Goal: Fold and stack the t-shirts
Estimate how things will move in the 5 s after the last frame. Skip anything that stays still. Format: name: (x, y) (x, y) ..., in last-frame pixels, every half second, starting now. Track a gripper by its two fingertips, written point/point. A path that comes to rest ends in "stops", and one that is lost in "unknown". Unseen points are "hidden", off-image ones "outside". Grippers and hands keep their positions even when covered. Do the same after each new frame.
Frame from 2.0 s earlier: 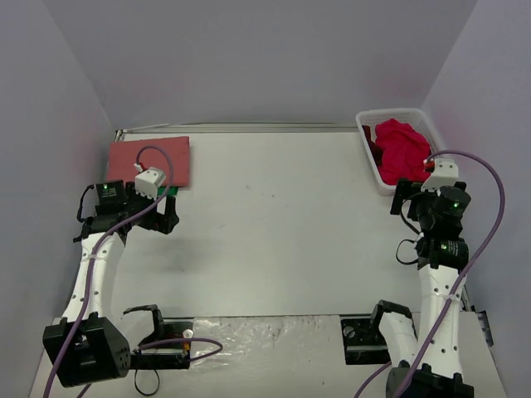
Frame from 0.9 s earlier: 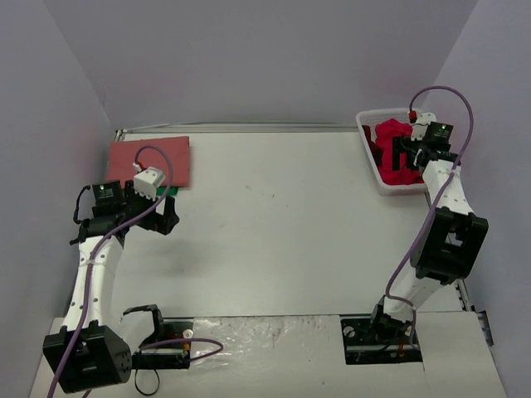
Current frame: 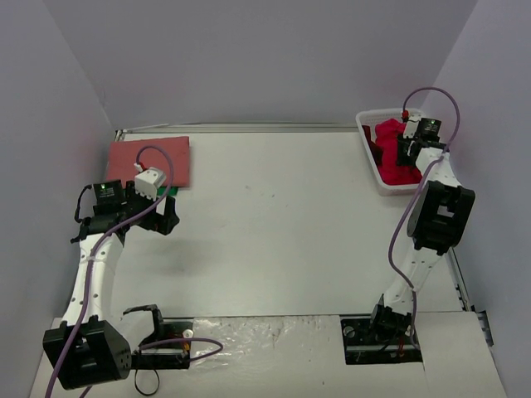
bright red t-shirt: (402, 152) (402, 152) (402, 152) (402, 152) (402, 152) (402, 152) (399, 157) (379, 153) (307, 145) (274, 209) (270, 217)
white plastic basket: (404, 151) (404, 151) (404, 151) (404, 151) (404, 151) (404, 151) (402, 158) stops
dark maroon t-shirt: (393, 153) (393, 153) (393, 153) (393, 153) (393, 153) (393, 153) (391, 161) stops
robot's right gripper: (400, 163)/(404, 162) (402, 163)/(402, 163) (391, 148)/(414, 145) (381, 151)/(406, 146) (390, 146)/(412, 142) (396, 151)/(397, 151) (392, 150)/(393, 150) (397, 121)/(398, 121) (333, 96)/(355, 85) (331, 178)/(339, 173) (341, 173)/(347, 170)

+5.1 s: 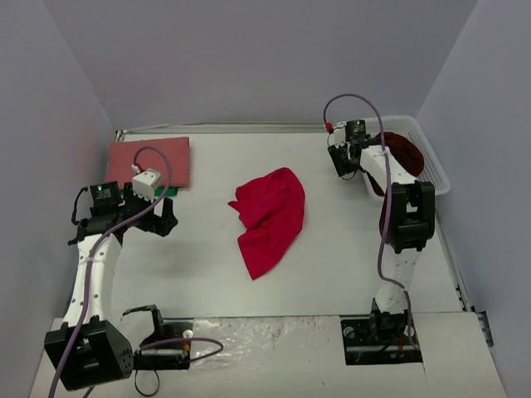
bright red t-shirt: (270, 217) (270, 217) (270, 217) (270, 217) (270, 217) (270, 217) (270, 217) (270, 217) (270, 216) (281, 214) (282, 216)
robot's left gripper: (151, 211)/(175, 221) (151, 211)/(175, 221) (139, 215)/(165, 219) (125, 217)/(152, 217) (125, 217)/(152, 217) (126, 217)/(152, 217) (127, 218)/(153, 217) (127, 217)/(152, 217) (150, 206)/(173, 211) (193, 196)/(210, 198) (245, 200)/(259, 197)
robot's right gripper: (342, 174)/(348, 170) (348, 173)/(356, 170) (293, 181)/(304, 167) (262, 183)/(270, 169) (243, 191)/(249, 181) (243, 197)/(246, 190) (243, 195)/(244, 194) (246, 192)/(246, 192) (294, 154)/(294, 154) (325, 182)/(325, 182) (325, 187)/(325, 187)

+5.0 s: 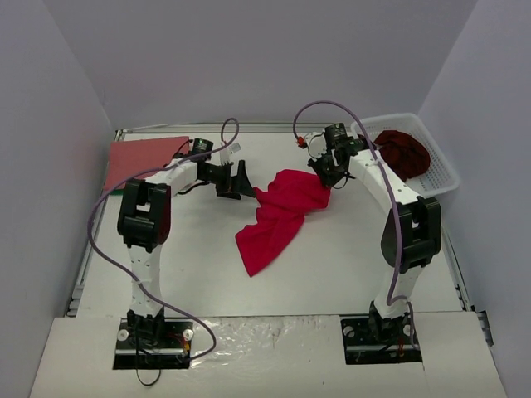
bright red t-shirt: (282, 216) (282, 216) (279, 212) (269, 204) (279, 221) (300, 230) stops
robot's left gripper: (242, 198)/(256, 196) (255, 199)/(270, 194) (280, 199)/(281, 199) (262, 157)/(263, 157) (312, 223)/(313, 224) (322, 247)/(327, 272) (251, 206)/(265, 222) (239, 214)/(254, 227) (236, 210)/(252, 223) stops
robot's right gripper: (324, 186)/(324, 186) (327, 188)/(327, 188) (327, 189)/(327, 189) (325, 172)/(325, 172) (326, 177)/(326, 177) (333, 180)/(340, 175) (340, 185)/(342, 183) (337, 216)/(341, 212) (331, 239)/(336, 233) (334, 243)/(340, 235) (339, 240)/(339, 239)

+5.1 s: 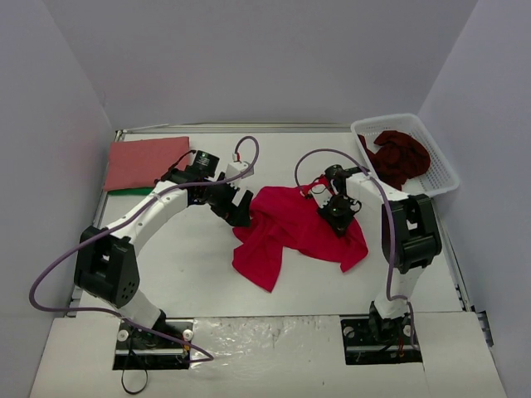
bright red t-shirt: (299, 229) (299, 227) (299, 226) (299, 226) (300, 226) (289, 226) (276, 226) (276, 226) (269, 221) (263, 212) (265, 172)
robot's left gripper: (233, 211)/(250, 225) (233, 213)/(248, 227) (234, 227)/(248, 241) (232, 215)/(246, 229) (243, 234)/(244, 236) (232, 228)/(232, 228) (192, 205)/(192, 205) (191, 213)/(191, 213) (159, 182)/(159, 182) (165, 150)/(165, 150) (142, 97)/(142, 97)
robot's right gripper: (339, 238)/(339, 238) (341, 215)/(341, 215) (358, 206)/(358, 206) (355, 208)/(355, 208) (356, 208)/(356, 208) (360, 209)/(360, 209) (367, 206)/(367, 206) (367, 207)/(367, 207) (376, 190)/(376, 190) (374, 133)/(374, 133) (395, 78)/(395, 78)

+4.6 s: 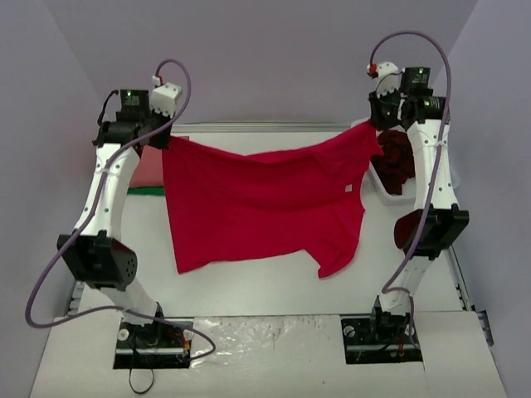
bright red t-shirt: (265, 201) (265, 162) (273, 189) (280, 219) (279, 223) stops
robot's left gripper: (167, 139)/(167, 139) (127, 97)/(127, 97) (116, 170)/(116, 170) (133, 143)/(133, 143) (166, 140)/(189, 151) (156, 138)/(183, 152) (148, 170)/(176, 183) (141, 184)/(171, 197) (139, 188)/(168, 201) (140, 189)/(169, 202) (142, 192)/(171, 205)
robot's right gripper: (372, 122)/(372, 122) (408, 74)/(408, 74) (444, 139)/(444, 139) (429, 97)/(429, 97) (345, 125)/(371, 114) (344, 157)/(365, 147) (331, 185)/(335, 182) (318, 188)/(324, 183) (314, 185)/(320, 180) (314, 188)/(318, 185) (317, 187)/(317, 187)

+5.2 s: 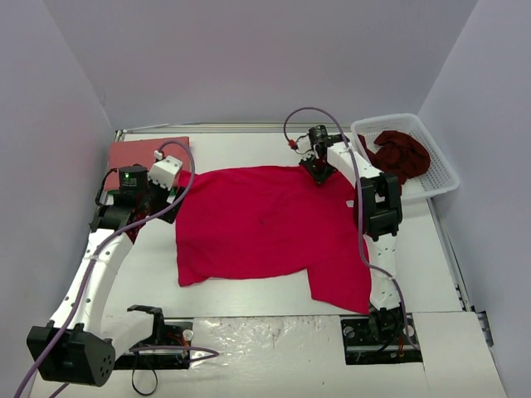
bright red t-shirt: (278, 225) (278, 224) (278, 223) (278, 223) (278, 223) (278, 222) (278, 222) (279, 220) (291, 213) stops
robot's left gripper: (144, 193)/(172, 206) (144, 193)/(172, 206) (140, 195)/(168, 207) (131, 199)/(161, 208) (134, 198)/(163, 207) (134, 198)/(164, 208) (135, 197)/(164, 207) (136, 198)/(165, 208) (139, 199)/(167, 209) (148, 197)/(175, 207) (204, 181)/(204, 181)
robot's right gripper: (318, 185)/(318, 185) (323, 168)/(323, 168) (315, 144)/(315, 144) (293, 150)/(293, 148) (303, 156)/(314, 136) (322, 144)/(322, 144) (326, 176)/(326, 176) (323, 171)/(323, 171) (344, 167)/(344, 167) (346, 166)/(346, 166) (344, 140)/(348, 138)

